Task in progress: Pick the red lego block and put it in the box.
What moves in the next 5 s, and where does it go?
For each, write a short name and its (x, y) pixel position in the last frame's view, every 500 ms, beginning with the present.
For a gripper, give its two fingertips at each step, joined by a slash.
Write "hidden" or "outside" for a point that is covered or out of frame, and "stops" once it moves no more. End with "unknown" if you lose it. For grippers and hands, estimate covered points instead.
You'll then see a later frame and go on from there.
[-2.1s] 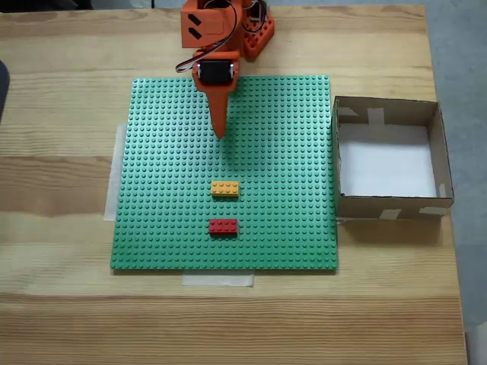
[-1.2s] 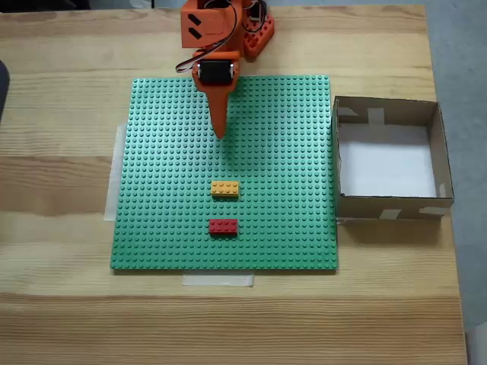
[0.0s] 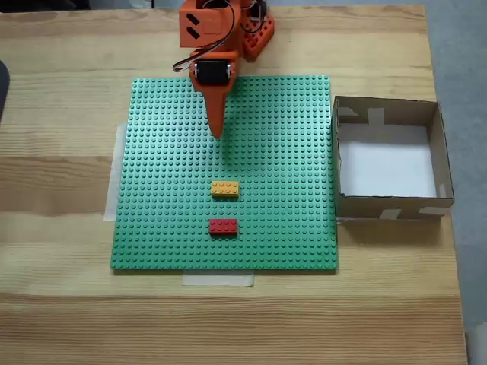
gripper: (217, 142)/(217, 142) (217, 142)/(217, 142) (211, 128)/(211, 128) (200, 122)/(199, 124) (196, 146)/(190, 172) (196, 166)/(190, 205) (191, 182)/(187, 214) (192, 189)/(187, 223) (191, 195)/(187, 226) (195, 200)/(191, 229) (195, 204)/(191, 232)

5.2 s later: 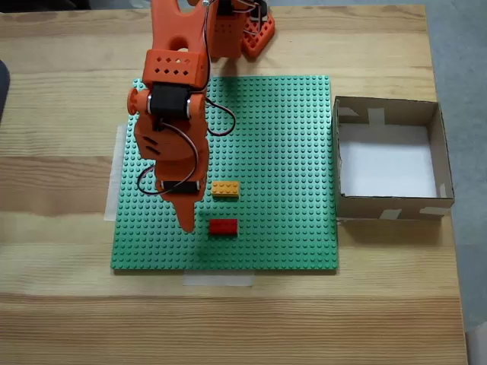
gripper: (195, 205)/(190, 233) (194, 206)/(189, 233) (196, 208)/(192, 234) (197, 210)/(193, 235) (207, 208)/(205, 234) (213, 209)/(211, 235) (213, 209)/(212, 235) (211, 209)/(210, 235) (211, 212)/(210, 238) (210, 211)/(209, 237) (219, 211)/(218, 235)

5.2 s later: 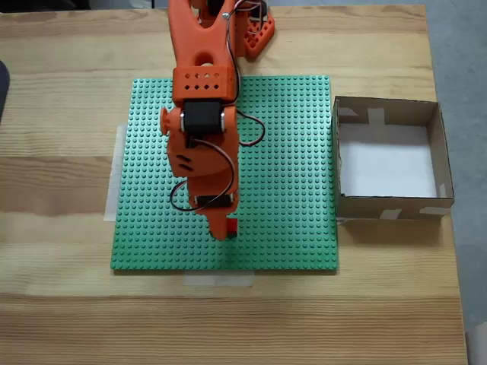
red lego block: (223, 226) (223, 226) (232, 211) (248, 186) (263, 161) (377, 94) (412, 122) (396, 153) (389, 164) (396, 170) (396, 174)
gripper: (223, 215)/(222, 239) (221, 223)/(219, 246) (221, 225)/(220, 237) (212, 219)/(211, 228) (263, 162)/(264, 168) (375, 98)/(383, 101) (412, 120)/(421, 124) (395, 156)/(403, 161) (389, 169)/(398, 174) (395, 170)/(417, 179) (405, 139)/(429, 146)

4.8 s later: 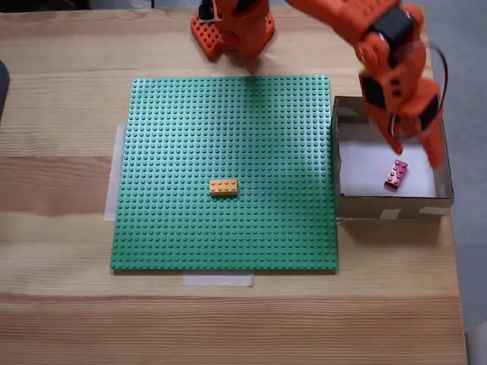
gripper: (406, 161)/(435, 173) (339, 116)/(348, 117) (239, 122)/(239, 122) (226, 136)/(226, 136) (226, 143)/(226, 143) stops

